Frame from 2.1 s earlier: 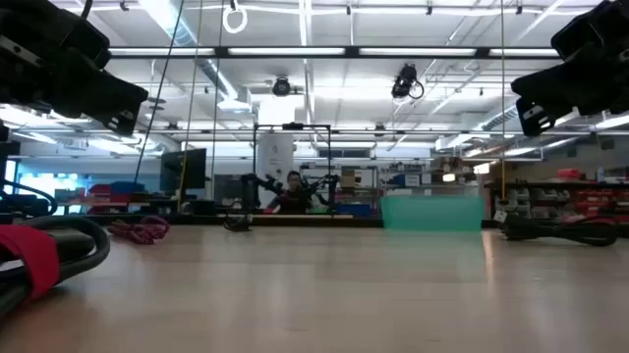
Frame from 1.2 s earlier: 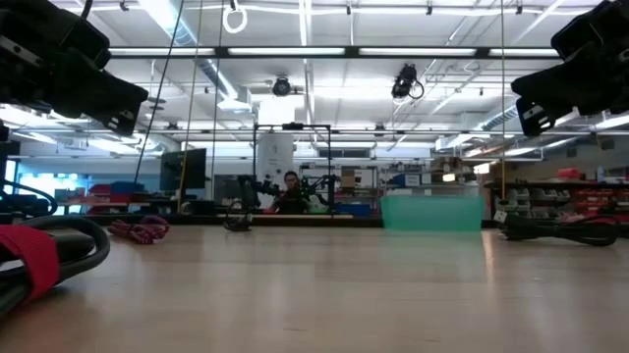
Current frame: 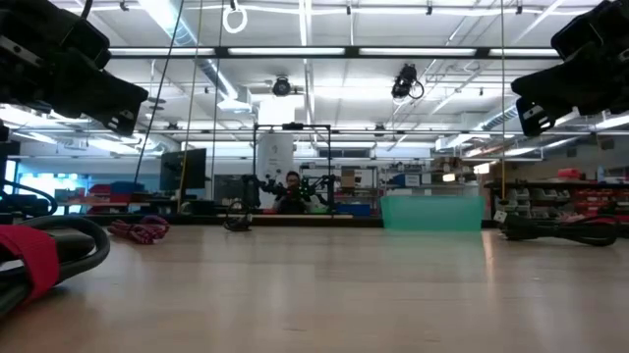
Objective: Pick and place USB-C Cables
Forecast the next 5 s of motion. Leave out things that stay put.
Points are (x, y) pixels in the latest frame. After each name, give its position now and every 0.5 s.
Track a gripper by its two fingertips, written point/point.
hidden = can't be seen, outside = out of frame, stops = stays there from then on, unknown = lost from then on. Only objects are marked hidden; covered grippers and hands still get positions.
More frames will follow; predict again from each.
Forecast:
robot's left gripper: (144, 97)/(141, 95) (144, 97)/(141, 95) (144, 97)/(141, 95) (144, 97)/(141, 95) (144, 97)/(141, 95) (144, 97)/(141, 95) (144, 97)/(142, 95) (151, 60)/(149, 57) (161, 51)/(156, 47) (184, 104)/(178, 88) (173, 144)/(140, 144)

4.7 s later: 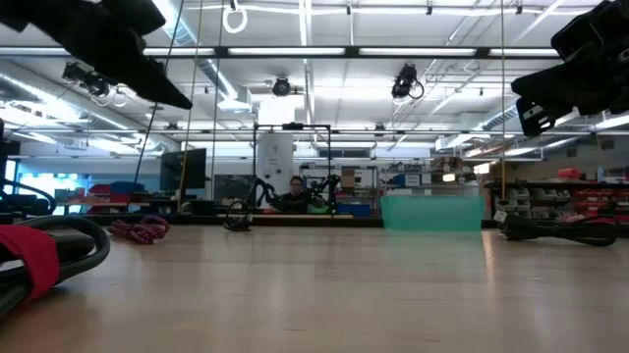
red coiled cable: (139, 230) (139, 230) (139, 230) (139, 230) (150, 228) (222, 180) (304, 113) (349, 78) (376, 84) (403, 104) (413, 126)
robot's left gripper: (193, 106)/(178, 97) (140, 177)/(92, 177) (151, 210)/(102, 218) (147, 231)/(109, 236) (143, 233)/(136, 234) (213, 190)/(212, 191) (322, 100)/(323, 101) (353, 72)/(354, 72) (374, 86)/(375, 86) (411, 95)/(412, 96) (411, 131)/(412, 131)

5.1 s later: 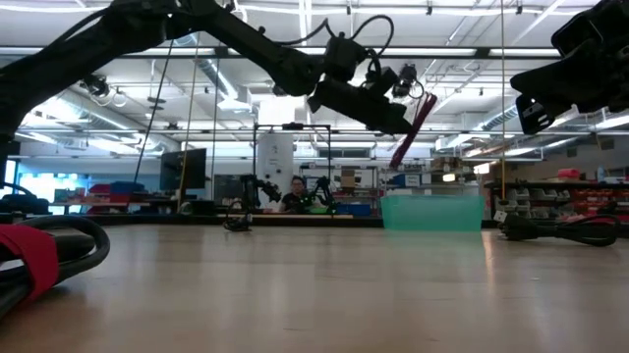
black bundled cable: (558, 229) (558, 229) (558, 229) (558, 229) (558, 229) (558, 229) (558, 229) (558, 229) (558, 229) (550, 227) (475, 178)
robot's left gripper: (414, 131)/(415, 131) (419, 150)/(419, 150) (414, 148)/(421, 152) (404, 113)/(414, 117) (328, 97)/(328, 89) (313, 119)/(311, 109) (317, 84)/(318, 74) (291, 74)/(293, 64) (282, 88)/(283, 79) stops
robot's right gripper: (512, 84)/(510, 85) (512, 84)/(510, 85) (512, 84)/(510, 85) (512, 84)/(510, 85) (512, 84)/(510, 85) (509, 37)/(508, 38) (496, 26)/(494, 29) (468, 111)/(466, 129) (549, 202)/(550, 210) (555, 245)/(551, 238) (466, 183)/(465, 181)

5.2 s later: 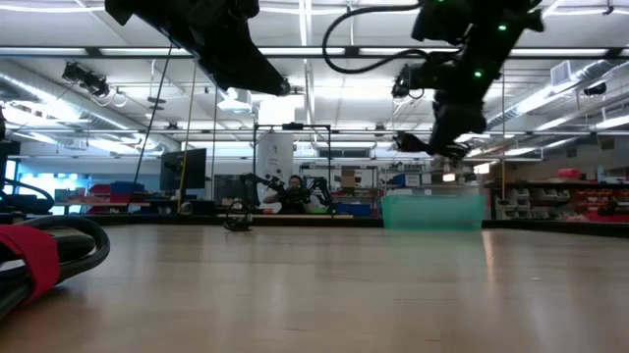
black bundled cable: (430, 146) (432, 145) (427, 155) (422, 166) (420, 168) (421, 181) (423, 198) stops
robot's left gripper: (281, 92)/(282, 83) (279, 94)/(280, 85) (280, 93)/(280, 85) (279, 88)/(278, 79) (280, 89)/(280, 79) (302, 65)/(302, 53) (307, 54)/(307, 44) (316, 33)/(317, 20) (312, 24)/(312, 1) (251, 14)/outside (194, 20)/outside
robot's right gripper: (430, 151)/(430, 149) (434, 149)/(434, 147) (427, 149)/(428, 147) (422, 171)/(422, 169) (419, 173)/(419, 170) (415, 171)/(415, 162) (406, 168)/(408, 159) (381, 156)/(383, 151) (417, 159)/(413, 162) (481, 130)/(465, 145) (537, 100)/(510, 127)

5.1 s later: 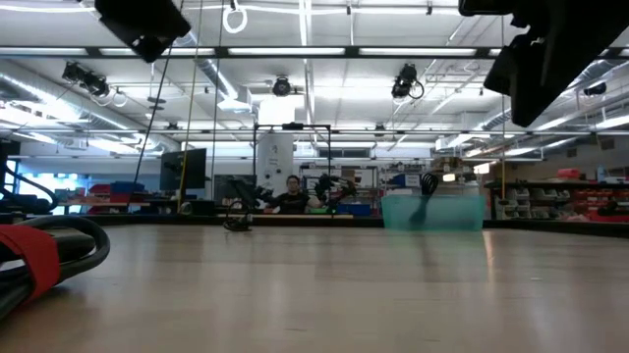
robot's left gripper: (184, 34)/outside (168, 66)/(141, 32) (83, 61)/(16, 17) (100, 61)/(42, 26) (103, 61)/(47, 27) (100, 66)/(46, 32) (95, 79)/(44, 48) (95, 80)/(44, 50) (94, 81)/(44, 50) (94, 83)/(44, 52) (106, 82)/(62, 55)
robot's right gripper: (546, 96)/(519, 126) outside/(591, 114) outside outside outside outside outside outside outside outside outside

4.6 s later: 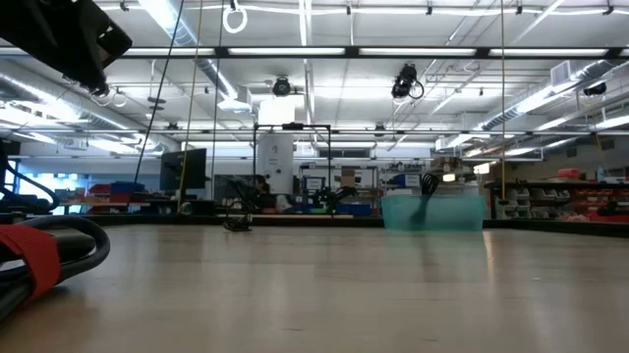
black bundled cable: (424, 201) (424, 201) (424, 201) (424, 201) (424, 201) (424, 201) (424, 201) (429, 204) (427, 216) hidden hidden
black cable with red strap: hidden (594, 258) (532, 226) (474, 193) (428, 155) (414, 155) (417, 167) (434, 178) (427, 186) (426, 195) (425, 204)
robot's left gripper: (95, 83)/(46, 53) (110, 82)/(67, 56) (116, 82)/(76, 57) (118, 82)/(80, 58) (143, 78)/(115, 61) (142, 114)/(113, 106) (148, 146)/(120, 148) (153, 143)/(126, 143) stops
robot's right gripper: outside outside outside (503, 175)/(502, 174) (440, 115)/(439, 114) (443, 151)/(443, 150) (450, 155)/(450, 154) (464, 168)/(464, 167) (453, 176)/(453, 175) (441, 181)/(442, 179) (445, 188)/(448, 183)

